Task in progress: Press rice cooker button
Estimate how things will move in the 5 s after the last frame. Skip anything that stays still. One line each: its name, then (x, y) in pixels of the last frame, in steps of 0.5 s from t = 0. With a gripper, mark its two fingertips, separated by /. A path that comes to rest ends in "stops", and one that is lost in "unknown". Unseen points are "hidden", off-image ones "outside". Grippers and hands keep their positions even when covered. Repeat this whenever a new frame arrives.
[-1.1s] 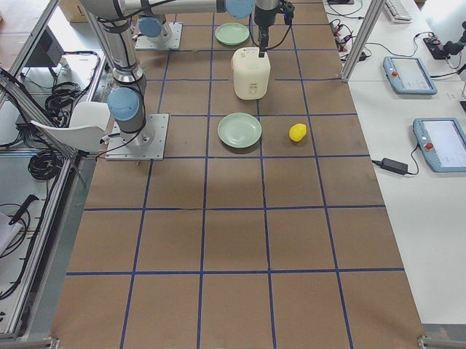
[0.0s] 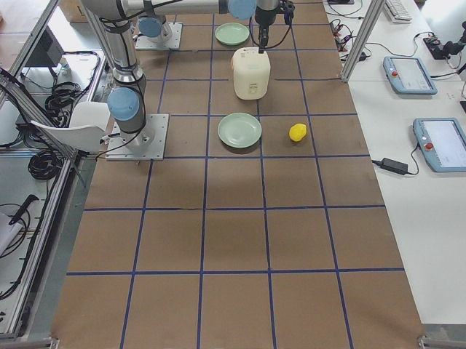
black robot gripper: (260, 53)/(262, 53) (261, 52)/(263, 52) (259, 55)/(262, 55) (258, 59)/(260, 59) (256, 62)/(259, 62) (255, 65)/(257, 65) stops

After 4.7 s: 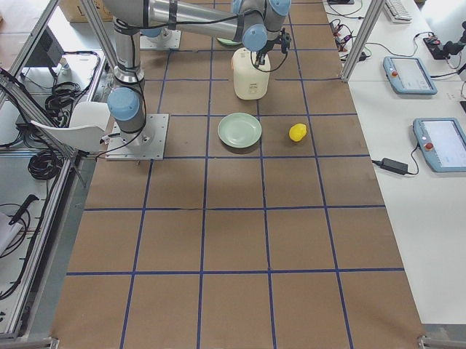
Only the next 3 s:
cream rice cooker lid: (250, 60) (250, 60) (250, 60) (250, 54) (250, 43) (250, 34) (249, 35)
black robot gripper: (256, 68)/(258, 68) (255, 68)/(257, 68) (255, 68)/(257, 68) (260, 58)/(262, 58) (268, 56)/(270, 56) (272, 59)/(274, 59) (264, 60)/(266, 60)

